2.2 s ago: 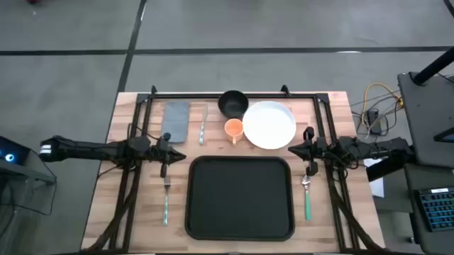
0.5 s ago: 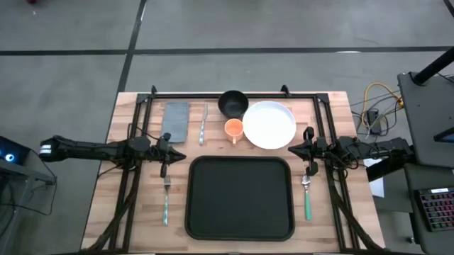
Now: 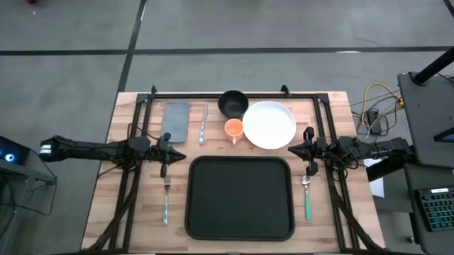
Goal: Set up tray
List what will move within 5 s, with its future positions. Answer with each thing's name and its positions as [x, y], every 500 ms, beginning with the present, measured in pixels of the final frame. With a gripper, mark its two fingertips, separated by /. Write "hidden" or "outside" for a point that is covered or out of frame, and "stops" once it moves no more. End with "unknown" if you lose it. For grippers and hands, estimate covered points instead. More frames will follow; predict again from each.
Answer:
robot's left gripper: [186, 159]/[186, 159] [186, 158]/[186, 158] [188, 153]/[188, 153] [188, 153]/[188, 153] [189, 155]/[189, 155] [190, 147]/[189, 148] [203, 128]/[203, 137] [212, 109]/[214, 119] [208, 108]/[213, 116] [205, 103]/[211, 111] [207, 102]/[212, 110]
robot's right gripper: [287, 149]/[287, 149] [287, 149]/[287, 149] [287, 149]/[287, 149] [287, 149]/[287, 149] [287, 149]/[287, 149] [292, 147]/[292, 147] [299, 132]/[297, 123] [274, 115]/[278, 103] [248, 115]/[255, 106] [238, 115]/[245, 109] [235, 119]/[242, 114]

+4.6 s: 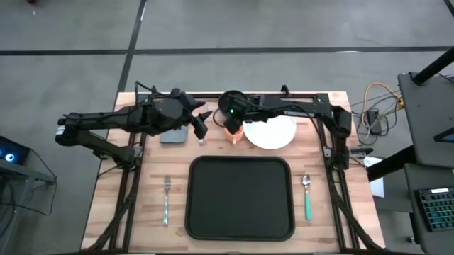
orange cup: [234, 130] [234, 130] [234, 130] [234, 131] [234, 132] [233, 134] [226, 142] [217, 154] [209, 168] stops
robot's left gripper: [206, 103]/[212, 110] [207, 102]/[212, 110] [207, 103]/[213, 110] [207, 103]/[213, 110] [207, 103]/[213, 110] [207, 102]/[213, 110] [189, 92]/[195, 100] [168, 94]/[174, 101] stops
robot's right gripper: [236, 117]/[244, 111] [236, 119]/[243, 114] [238, 122]/[246, 117] [238, 128]/[245, 123] [239, 125]/[240, 124] [239, 128]/[239, 128] [230, 131]/[230, 131] [218, 144]/[218, 144] [212, 157]/[212, 156] stops

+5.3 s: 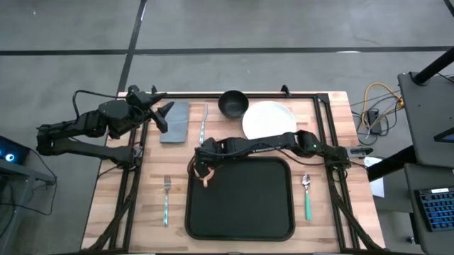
robot's left gripper: [168, 94]/[175, 101] [168, 94]/[175, 101] [170, 96]/[176, 104] [171, 96]/[176, 104] [170, 97]/[176, 105] [172, 99]/[178, 107] [173, 100]/[178, 108] [181, 108]/[185, 116] [188, 110]/[192, 118] stops
robot's right gripper: [212, 160]/[212, 160] [213, 160]/[213, 160] [210, 160]/[211, 159] [211, 162]/[213, 161] [211, 164]/[212, 163] [210, 163]/[213, 161] [218, 152]/[223, 149] [253, 123]/[259, 120] [291, 118]/[300, 116] [291, 126]/[298, 126] [292, 132]/[298, 132]

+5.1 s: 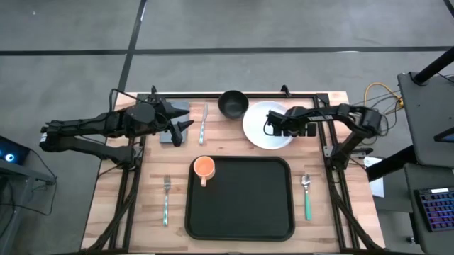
white plate: [270, 125] [275, 126] [284, 128] [287, 126] [283, 124] [273, 144] [259, 171] [245, 198] stops
robot's right gripper: [292, 133]/[297, 133] [300, 130]/[300, 130] [314, 129]/[314, 129] [313, 123]/[313, 123] [313, 115]/[313, 115] [292, 135]/[292, 135] [278, 166]/[278, 166] [268, 178]/[268, 178] [264, 182]/[264, 182] stops

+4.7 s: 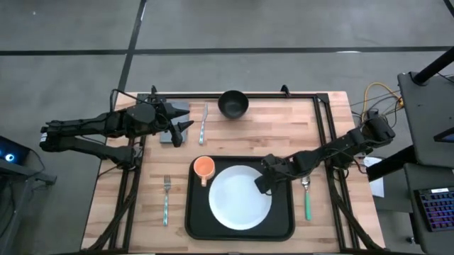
robot's left gripper: [190, 112]/[194, 121] [190, 112]/[194, 121] [190, 113]/[194, 121] [191, 113]/[195, 121] [203, 115]/[207, 124] [218, 100]/[219, 109] [225, 103]/[223, 111] [232, 106]/[231, 113] [231, 110]/[230, 118] [231, 114]/[230, 121] [230, 115]/[229, 120]
robot's right gripper: [263, 180]/[263, 180] [263, 181]/[264, 181] [263, 180]/[263, 180] [262, 179]/[264, 177] [269, 147]/[273, 143] [272, 138]/[275, 135] [272, 137]/[274, 134] [270, 138]/[271, 136] stops

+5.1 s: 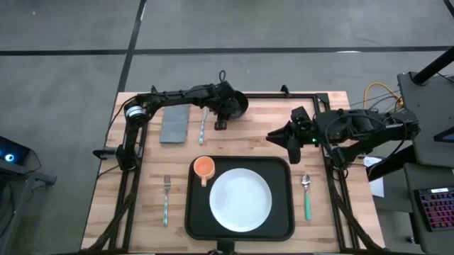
black bowl: [233, 104] [230, 100] [221, 123] [235, 153] [246, 173] [244, 189] [242, 193] stops
robot's left gripper: [230, 115]/[229, 118] [231, 113]/[231, 113] [220, 139]/[220, 139] [233, 173]/[233, 173] [242, 193]/[242, 193] [237, 209]/[237, 209] [238, 213]/[238, 213] [238, 213]/[238, 213] [238, 213]/[237, 214] [238, 212]/[237, 214] [234, 195]/[234, 198]
robot's right gripper: [267, 138]/[267, 136] [266, 135]/[267, 132] [277, 116]/[279, 113] [278, 115]/[279, 113] [277, 116]/[278, 114] [277, 117]/[278, 114] [278, 117]/[279, 114] [278, 116]/[279, 113] [280, 116]/[281, 113] [280, 117]/[281, 114] [285, 160]/[286, 158]

